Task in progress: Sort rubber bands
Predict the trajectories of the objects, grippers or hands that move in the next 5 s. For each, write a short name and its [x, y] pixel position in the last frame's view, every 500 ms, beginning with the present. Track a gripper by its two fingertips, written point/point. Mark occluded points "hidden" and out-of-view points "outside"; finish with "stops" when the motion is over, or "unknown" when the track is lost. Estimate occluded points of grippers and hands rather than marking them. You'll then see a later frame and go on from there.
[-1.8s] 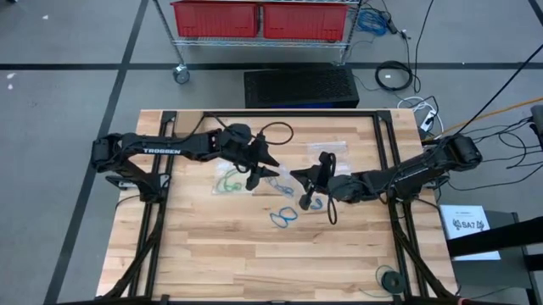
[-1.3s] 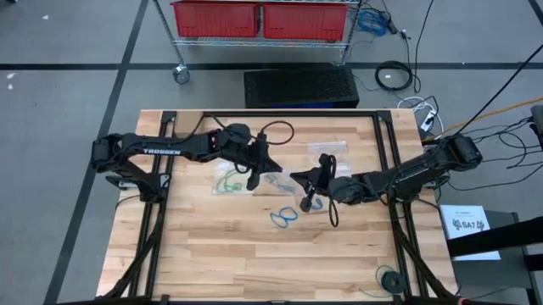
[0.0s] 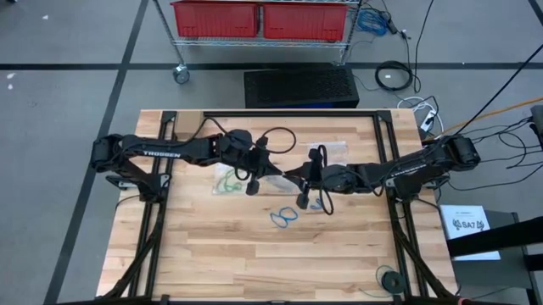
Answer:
clear bag of blue rubber bands: [279, 182] [277, 178] [275, 174] [276, 174] [276, 174] [273, 169] [271, 162] [275, 161] stops
robot's left gripper: [280, 174]/[280, 174] [279, 171]/[279, 171] [278, 165]/[278, 165] [277, 162]/[277, 162] [277, 160]/[277, 160] [273, 154]/[273, 154] [269, 143]/[269, 143] [266, 138]/[267, 140] [270, 131]/[272, 138] [263, 132]/[265, 139] [263, 133]/[265, 140]
robot's right gripper: [284, 174]/[284, 174] [285, 175]/[285, 174] [289, 177]/[289, 177] [295, 179]/[295, 179] [300, 180]/[300, 180] [301, 182]/[302, 179] [306, 183]/[309, 177] [320, 180]/[323, 174] [324, 176]/[325, 170] [324, 168]/[324, 167] [321, 170]/[321, 168]

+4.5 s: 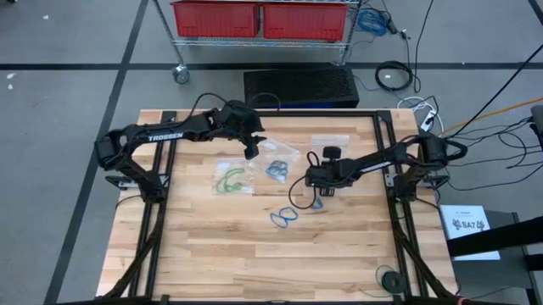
clear zip bag: [330, 153] [329, 153] [328, 152] [318, 162] [307, 171] [298, 179] stops
robot's left gripper: [263, 132]/[265, 139] [263, 133]/[265, 140] [263, 136]/[264, 144] [268, 146]/[268, 154] [282, 173]/[279, 182] [287, 170]/[285, 180] [289, 169]/[287, 179] [293, 172]/[291, 182] [292, 175]/[291, 181] stops
robot's right gripper: [324, 168]/[324, 167] [321, 170]/[321, 168] [322, 168]/[325, 158] [321, 169]/[321, 169] [307, 177]/[307, 177] [302, 177]/[302, 177] [301, 178]/[301, 178] [300, 179]/[300, 179] [301, 180]/[301, 180] [301, 181]/[301, 181] [298, 184]/[299, 178]

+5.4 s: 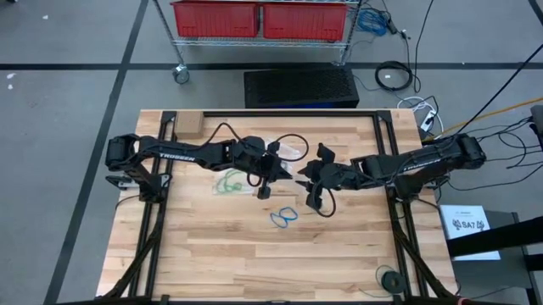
robot's left gripper: [291, 177]/[291, 177] [291, 176]/[291, 176] [289, 172]/[289, 172] [287, 167]/[287, 167] stops
robot's right gripper: [296, 181]/[298, 173] [296, 180]/[296, 179] [303, 182]/[303, 182] [308, 189]/[308, 188] [308, 189]/[310, 183] [302, 183]/[306, 174] [304, 179]/[305, 178] [313, 186]/[313, 185] [317, 189]/[317, 188] [316, 190]/[318, 185] [303, 176]/[303, 176]

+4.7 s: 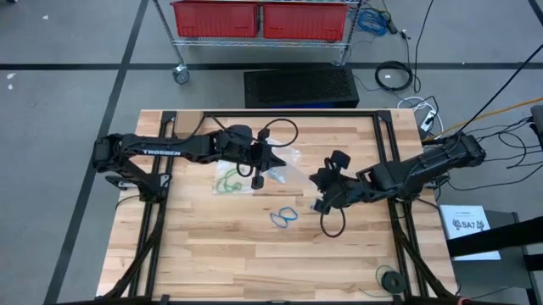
clear zip bag: [291, 176] [288, 174] [287, 173] [283, 177] [282, 182] [286, 186] stops
blue rubber band: [316, 204] [316, 204] [316, 204] [316, 204] [316, 204] hidden [316, 204] [316, 204] hidden [297, 191] [291, 184]
robot's left gripper: [285, 164]/[285, 164] [285, 164]/[285, 164] [285, 166]/[285, 166] [286, 167]/[286, 167] [285, 175]/[285, 175] [282, 179]/[282, 179] stops
robot's right gripper: [310, 177]/[310, 176] [297, 172]/[297, 172] [297, 160]/[297, 160] [288, 172]/[288, 172] [287, 181]/[293, 168] [297, 193]/[300, 178] [318, 210]/[323, 196] [316, 209]/[322, 198] [312, 207]/[312, 206] [301, 188]/[301, 188] [293, 187]/[293, 187]

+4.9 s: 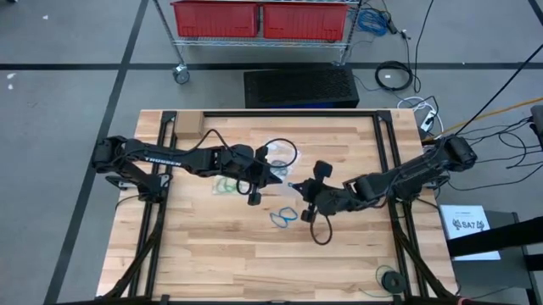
clear zip bag: [286, 187] [287, 187] [288, 187] [292, 191] [293, 190] [293, 186] [294, 186] [294, 187] [297, 184] [300, 180] [300, 178]
blue rubber band: [291, 185] [293, 183] [295, 182] [300, 199] [300, 197] [298, 193] [299, 195] [300, 197] [304, 194] [308, 190] [311, 187]
robot's left gripper: [281, 181]/[281, 181] [282, 181]/[282, 181] [283, 182]/[283, 182] [286, 183]/[286, 183] [287, 182]/[287, 182] [288, 177]/[288, 177] [288, 178]/[288, 178] [288, 179]/[288, 179] [290, 174]/[290, 174] stops
robot's right gripper: [294, 185]/[294, 185] [290, 186]/[291, 182] [291, 187]/[295, 177] [312, 180]/[314, 171] [320, 211]/[322, 202] [302, 204]/[306, 197] [306, 196]/[306, 196] [320, 195]/[320, 195] [322, 204]/[322, 204] [310, 195]/[318, 184] [312, 186]/[312, 185]

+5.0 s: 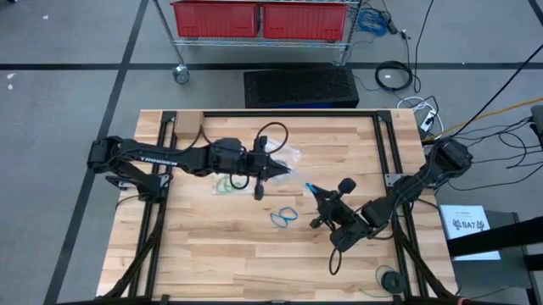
clear zip bag: [300, 178] [298, 195] [308, 200] [307, 202] [307, 202] [304, 202] [302, 195] [301, 189] [302, 189] [303, 191] [305, 194]
blue rubber band: [311, 187] [311, 196] [321, 204] [319, 210] [318, 212] [311, 213] [306, 205] [305, 198] [309, 196] [314, 195] [319, 194]
robot's left gripper: [290, 170]/[290, 170] [288, 179]/[288, 179] [292, 192]/[292, 192] [293, 193]/[293, 193] [293, 191]/[293, 191] [294, 190]/[294, 190] [294, 185]/[294, 185] [294, 180]/[294, 180] [293, 179]/[293, 179] [292, 179]/[292, 179] [292, 188]/[292, 188]
robot's right gripper: [312, 186]/[312, 185] [308, 194]/[308, 194] [322, 204]/[326, 193] [327, 208]/[331, 199] [324, 214]/[327, 208] [319, 214]/[322, 207] [317, 217]/[321, 208] [306, 205]/[314, 195] [306, 196]/[310, 191] [318, 199]/[318, 199] [321, 194]/[322, 193]

